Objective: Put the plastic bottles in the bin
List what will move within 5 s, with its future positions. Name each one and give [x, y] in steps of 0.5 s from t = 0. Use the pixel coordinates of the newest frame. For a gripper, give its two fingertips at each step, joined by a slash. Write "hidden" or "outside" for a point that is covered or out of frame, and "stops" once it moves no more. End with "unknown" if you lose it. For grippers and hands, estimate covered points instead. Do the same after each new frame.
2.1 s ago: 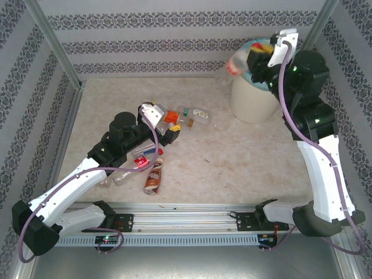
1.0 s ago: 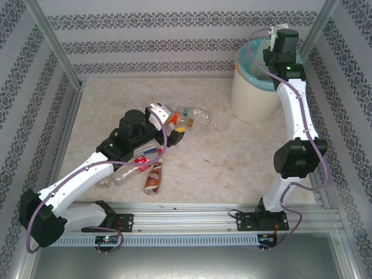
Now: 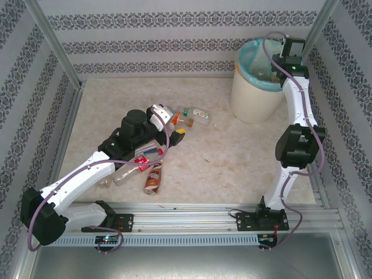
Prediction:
clear cola bottle with red label: [107, 163] [107, 163] [107, 163] [107, 163] [107, 163] [107, 163] [108, 163] [106, 158] [96, 132] [116, 113] [148, 117]
robot's left gripper: [167, 112]/[183, 129] [167, 111]/[183, 129] [167, 111]/[183, 129] [144, 100]/[166, 113] [105, 128]/[126, 128] [95, 152]/[114, 148] [101, 167]/[117, 162] [102, 166]/[114, 162] [92, 138]/[103, 134] [113, 121]/[123, 122] [144, 122]/[152, 128]
robot's right gripper: [282, 60]/[286, 61] [274, 57]/[285, 58] [272, 54]/[283, 55] [252, 48]/[265, 48] [212, 88]/[224, 84] [211, 95]/[224, 90] [210, 97]/[222, 91] [209, 98]/[221, 92] [208, 97]/[220, 92] [195, 91]/[206, 85] [166, 92]/[171, 80]

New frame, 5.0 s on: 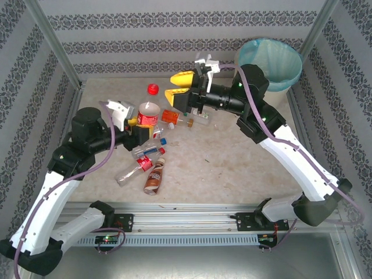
clear cola bottle with red label: hidden [260, 81] [260, 81] [260, 81] [260, 81] [260, 81] hidden hidden hidden [268, 85] hidden
clear cola bottle with red label: [148, 117] [155, 119] [157, 118] [233, 55] [255, 58] [253, 66] [255, 74] [256, 76] [256, 77] [256, 77] hidden
robot's left gripper: [144, 122]/[152, 127] [150, 123]/[158, 130] [143, 117]/[158, 130] [136, 111]/[154, 123] [134, 111]/[152, 123] [133, 113]/[151, 124] [133, 113]/[152, 124] [134, 115]/[153, 126] [134, 115]/[152, 126] [129, 119]/[148, 127] [130, 142]/[147, 149]
robot's right gripper: [166, 92]/[172, 80] [154, 95]/[156, 90] [158, 91]/[159, 89] [240, 27]/[245, 25] [263, 23]/[268, 22] [258, 35]/[262, 35] [255, 59]/[259, 59] [250, 63]/[253, 63] [247, 62]/[258, 63] [253, 35]/[265, 36] [213, 71]/[226, 68]

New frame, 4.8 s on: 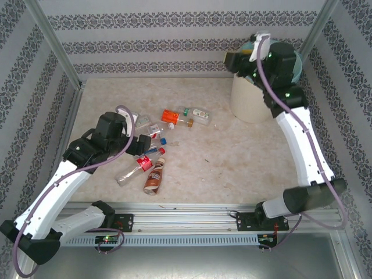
clear cola bottle with red label: [139, 167] [139, 167] [139, 167] [140, 167] [139, 163] [139, 152] [141, 139] [142, 127] [144, 121] [145, 121] [168, 110]
robot's left gripper: [129, 133]/[148, 139] [132, 148]/[147, 159] [129, 168]/[137, 183] [127, 169]/[134, 182] [129, 167]/[135, 176] [125, 145]/[133, 153] [136, 131]/[143, 138] [138, 130]/[145, 138] [140, 132]/[147, 140] [136, 128]/[148, 143] [122, 120]/[143, 140]
robot's right gripper: [228, 53]/[241, 52] [207, 81]/[219, 78] [207, 82]/[220, 78] [207, 85]/[220, 80] [207, 85]/[220, 81] [201, 87]/[212, 82] [170, 96]/[176, 86] [152, 112]/[155, 98] [147, 106]/[149, 96] [147, 106]/[148, 99] [176, 76]/[181, 70]

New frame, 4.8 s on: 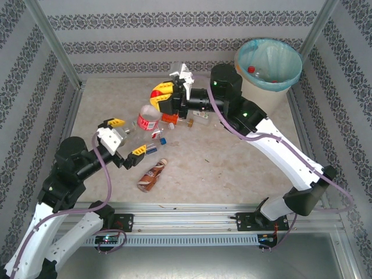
clear cola bottle with red label: [146, 120] [201, 95] [255, 70] [263, 69] [260, 70] [256, 55] [255, 60] [262, 64] [266, 73] [269, 80] hidden
robot's left gripper: [127, 123]/[146, 145] [127, 116]/[147, 136] [136, 116]/[155, 134] [137, 120]/[155, 137] [137, 120]/[155, 137] [137, 119]/[155, 136] [136, 119]/[154, 136] [137, 118]/[156, 135] [146, 118]/[164, 133] [148, 118]/[165, 134] [145, 116]/[164, 131]
robot's right gripper: [152, 100]/[154, 94] [239, 32]/[247, 27] [268, 41]/[276, 39] [263, 51]/[269, 51] [265, 48]/[271, 47] [261, 30]/[268, 29] [259, 39]/[265, 39] [267, 36]/[273, 36] [269, 51]/[275, 50] [272, 62]/[277, 62] [262, 65]/[274, 66]

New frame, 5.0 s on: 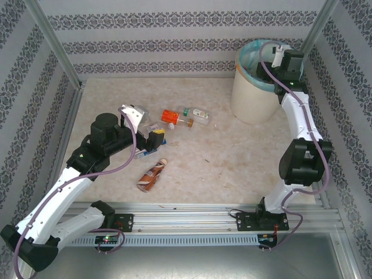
brown coffee bottle: [152, 176] [152, 176] [152, 176] [154, 168] [156, 159] [158, 150] [155, 137] [154, 131] [186, 92] [245, 63] [257, 67]
robot's left gripper: [145, 116]/[164, 131] [139, 129]/[158, 139] [142, 158]/[158, 163] [138, 180]/[155, 183] [144, 182]/[156, 184] [149, 155]/[160, 158] [146, 142]/[156, 147] [147, 138]/[157, 144] [140, 134]/[160, 144] [159, 126]/[177, 135] [172, 112]/[189, 121]
robot's right gripper: [262, 65]/[274, 66] [260, 52]/[272, 54] [211, 83]/[224, 78] [210, 86]/[223, 82] [210, 87]/[223, 82] [195, 92]/[205, 85] [160, 109]/[164, 104] [157, 114]/[158, 112] [178, 84]/[180, 83] [260, 31]/[265, 31] [257, 54]/[261, 54]

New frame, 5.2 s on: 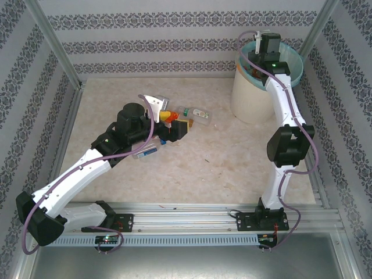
clear bottle with blue cap: [147, 148] [147, 148] [147, 148] [147, 148] [147, 148] [147, 148] [149, 149] [152, 151] [153, 144] [153, 133] [153, 126]
robot's left gripper: [171, 114]/[188, 123] [171, 114]/[188, 123] [164, 113]/[183, 122] [138, 115]/[158, 122] [138, 134]/[155, 139] [137, 145]/[153, 150] [138, 146]/[153, 150] [140, 157]/[154, 160] [146, 147]/[157, 151] [144, 130]/[154, 137] [146, 131]/[155, 138]
robot's right gripper: [258, 55]/[263, 54] [250, 54]/[263, 53] [249, 45]/[262, 45] [213, 73]/[226, 69] [212, 87]/[224, 83] [212, 87]/[224, 83] [210, 88]/[223, 84] [207, 90]/[220, 85] [205, 90]/[217, 86] [168, 103]/[173, 96] [159, 107]/[162, 103]

